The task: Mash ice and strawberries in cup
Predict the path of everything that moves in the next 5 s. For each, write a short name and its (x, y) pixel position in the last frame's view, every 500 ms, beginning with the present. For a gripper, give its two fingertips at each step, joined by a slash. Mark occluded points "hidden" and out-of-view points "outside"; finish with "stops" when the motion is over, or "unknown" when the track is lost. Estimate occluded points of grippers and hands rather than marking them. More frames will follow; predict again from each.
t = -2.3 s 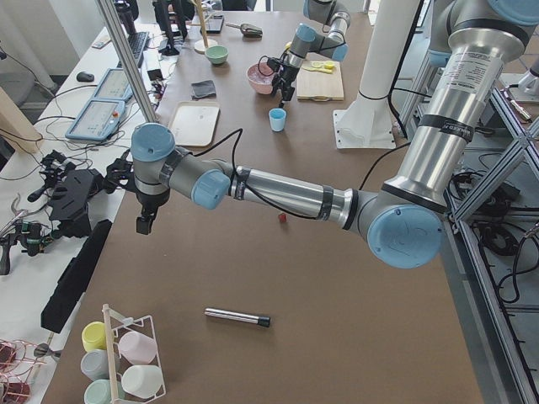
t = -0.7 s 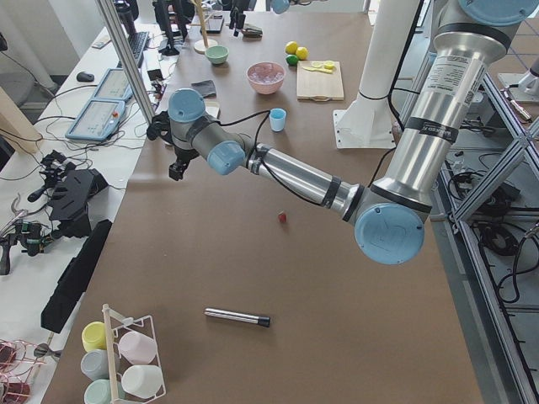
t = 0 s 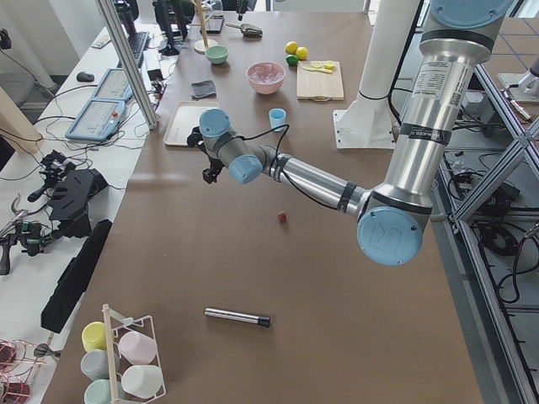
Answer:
robot's left gripper: (213, 180)/(230, 163) (228, 200)/(247, 186) (234, 205)/(255, 194) (243, 208)/(263, 197) (255, 215)/(275, 206) (266, 219)/(287, 211) (272, 219)/(291, 213) (276, 219)/(293, 214) (281, 221)/(289, 218) (272, 209)/(279, 207) (255, 179)/(263, 176)
robot's right gripper: (239, 22)/(237, 15) (245, 19)/(244, 13) (247, 19)/(247, 12) (247, 18)/(247, 11) (247, 16)/(248, 9) (248, 16)/(249, 8) (249, 15)/(250, 7) (250, 16)/(251, 8) stops

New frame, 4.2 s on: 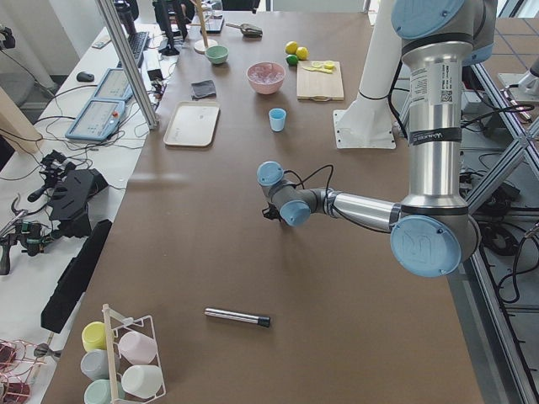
robot's left gripper: (279, 219)/(287, 216) (264, 197)/(271, 194) (250, 164)/(257, 161) (243, 139)/(250, 136) (241, 125)/(248, 121) (245, 111)/(252, 107) (255, 103)/(261, 99) (265, 107)/(271, 103) (269, 111)/(275, 108) (272, 115)/(278, 111) (274, 114)/(281, 109)

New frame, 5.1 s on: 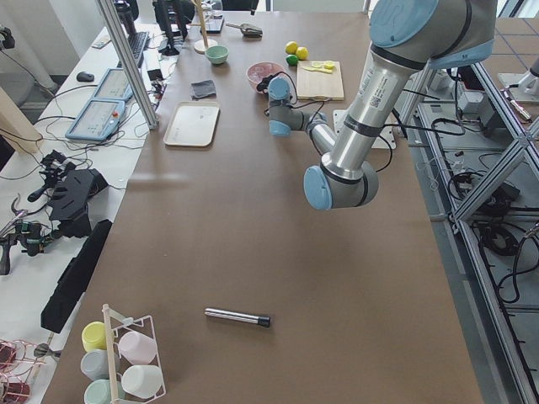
robot's left gripper: (274, 113)/(281, 108) (270, 111)/(280, 104) (244, 110)/(256, 100) (210, 137)/(226, 121) (181, 179)/(196, 158) (171, 234)/(184, 209) (179, 282)/(192, 255) (185, 302)/(196, 274) (193, 310)/(204, 284) stops
robot's right gripper: (252, 16)/(253, 8) (252, 16)/(253, 8) (251, 17)/(252, 9) (250, 17)/(251, 9) (249, 18)/(249, 10) (244, 19)/(244, 11) stops

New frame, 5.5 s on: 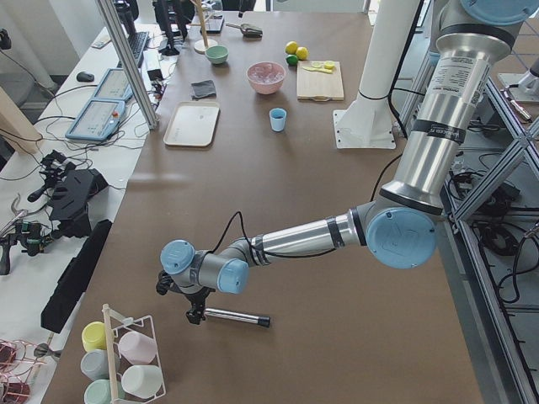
steel muddler with black tip: (237, 316) (237, 316) (237, 316) (237, 316) (237, 316) (237, 316) (233, 316) (228, 315) (190, 270) (178, 217) hidden
robot's left gripper: (204, 319)/(213, 293) (208, 321)/(216, 297) (208, 322)/(216, 299) (208, 322)/(216, 301) (208, 323)/(215, 305) (209, 323)/(215, 306) (211, 320)/(215, 309) (199, 313)/(202, 305) (160, 272)/(163, 264) (145, 211)/(150, 203) (151, 153)/(156, 146)

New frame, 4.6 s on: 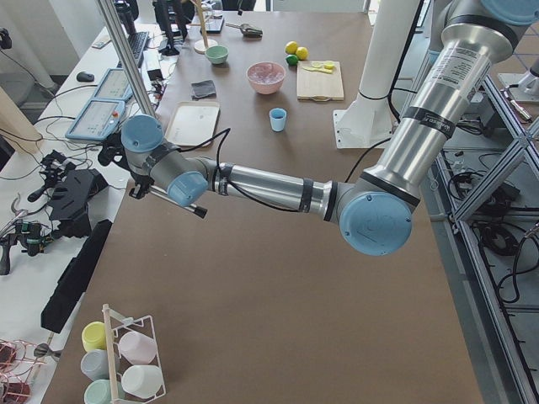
robot's left gripper: (146, 193)/(150, 186) (155, 136)/(159, 130) (182, 94)/(187, 89) (226, 68)/(231, 64) (250, 70)/(256, 66) (259, 75)/(265, 71) (263, 77)/(268, 73) (263, 76)/(268, 72) (258, 77)/(264, 74) stops

